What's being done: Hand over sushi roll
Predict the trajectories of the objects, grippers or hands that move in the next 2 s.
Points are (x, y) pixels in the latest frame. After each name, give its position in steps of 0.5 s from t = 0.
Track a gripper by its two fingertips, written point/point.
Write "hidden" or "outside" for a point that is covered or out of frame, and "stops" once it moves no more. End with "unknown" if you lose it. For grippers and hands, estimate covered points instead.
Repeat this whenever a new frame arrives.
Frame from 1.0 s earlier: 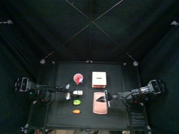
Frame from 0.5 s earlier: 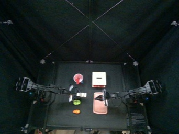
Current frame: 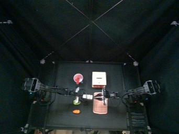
robot's left gripper: (87, 95)/(86, 100) (89, 95)/(88, 100) stops
robot's right gripper: (95, 99)/(95, 96) (93, 100)/(93, 94) (91, 100)/(91, 93) stops

